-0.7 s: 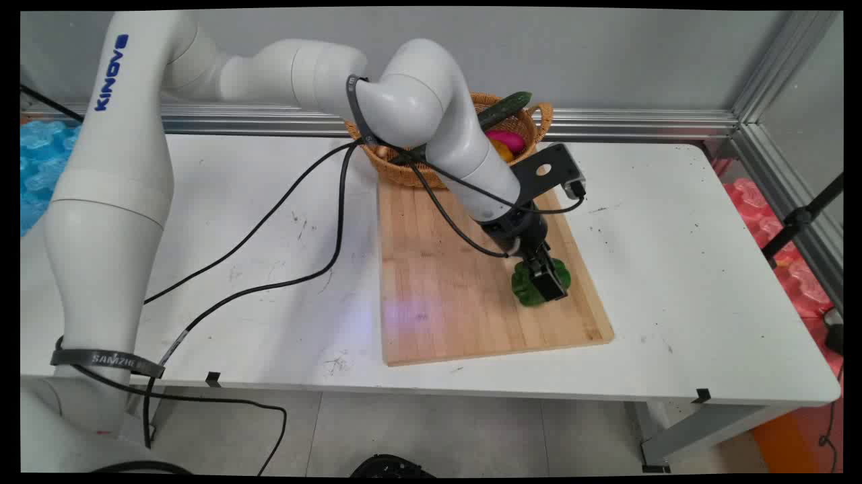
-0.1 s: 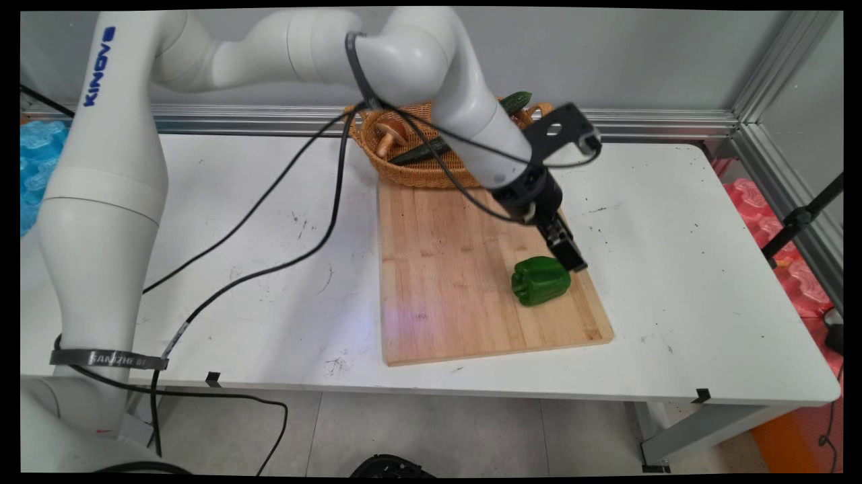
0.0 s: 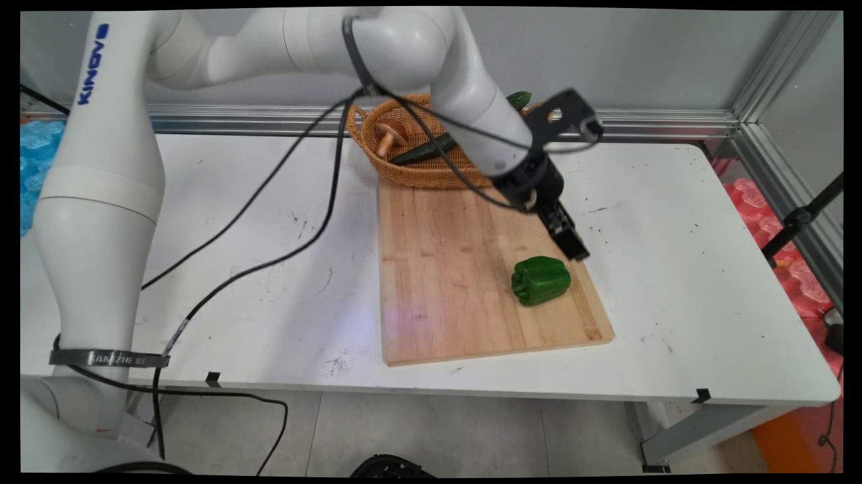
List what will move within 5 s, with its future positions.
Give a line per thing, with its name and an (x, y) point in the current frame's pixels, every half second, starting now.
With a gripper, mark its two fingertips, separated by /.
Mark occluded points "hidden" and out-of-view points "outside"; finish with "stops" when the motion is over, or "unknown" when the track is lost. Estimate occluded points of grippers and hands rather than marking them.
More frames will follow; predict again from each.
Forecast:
black robot gripper: (582, 259)/(567, 239) (540, 213)/(528, 194) (498, 167)/(489, 149) (473, 147)/(472, 129) (466, 146)/(474, 129) (471, 152)/(481, 134) (479, 159)/(489, 140) (484, 164)/(493, 143) (486, 164)/(493, 145) (486, 162)/(492, 145) (490, 152)/(495, 135)

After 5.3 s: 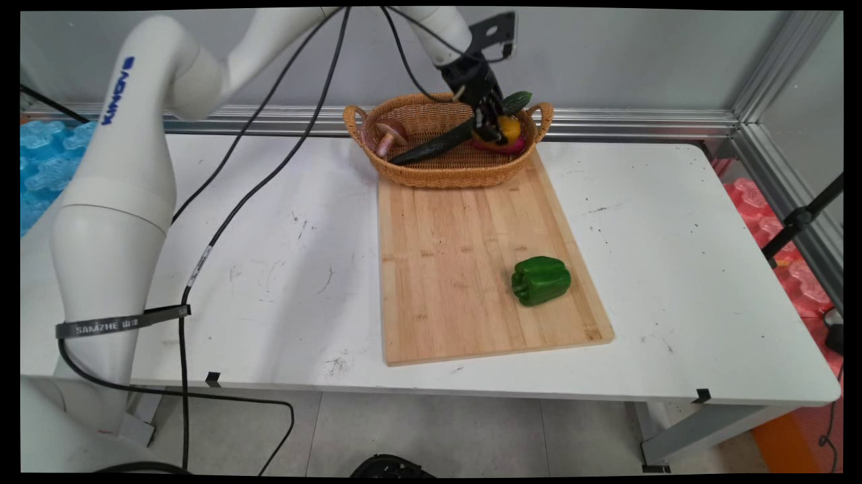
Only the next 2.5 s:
yellow potato: (497, 129) (512, 110) (517, 128) (483, 179) (459, 225) (444, 257)
black robot gripper: (496, 140)/(500, 122) (515, 120)/(516, 103) (524, 138)/(519, 120) (491, 192)/(482, 169) (466, 238)/(457, 215) (451, 272)/(442, 247)

